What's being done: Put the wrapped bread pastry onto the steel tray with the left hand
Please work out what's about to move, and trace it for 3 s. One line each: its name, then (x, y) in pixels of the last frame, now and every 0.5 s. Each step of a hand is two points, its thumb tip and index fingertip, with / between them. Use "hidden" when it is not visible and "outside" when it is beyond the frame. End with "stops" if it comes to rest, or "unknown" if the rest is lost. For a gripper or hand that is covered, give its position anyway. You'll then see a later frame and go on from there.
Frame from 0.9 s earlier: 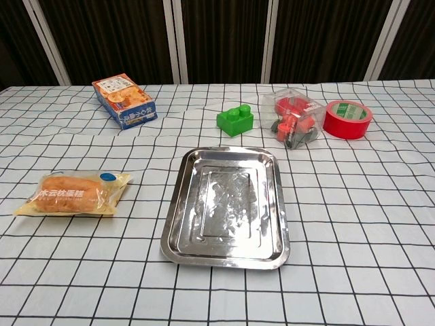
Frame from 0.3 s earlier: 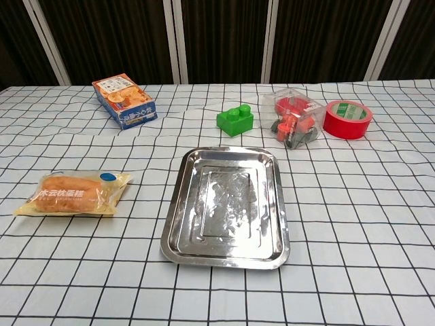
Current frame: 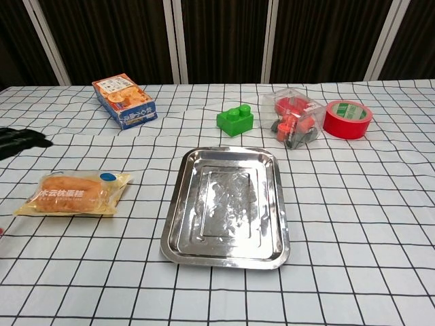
wrapped bread pastry: (73, 194) (73, 196) (66, 192) (80, 163) (184, 146) (228, 177) (233, 190)
left robot hand: (2, 232)/(52, 144) (75, 233)/(112, 164) (72, 215)/(107, 152) (83, 185)/(121, 124) (185, 167)/(217, 104) (215, 188)/(255, 124) (148, 175)/(205, 94)

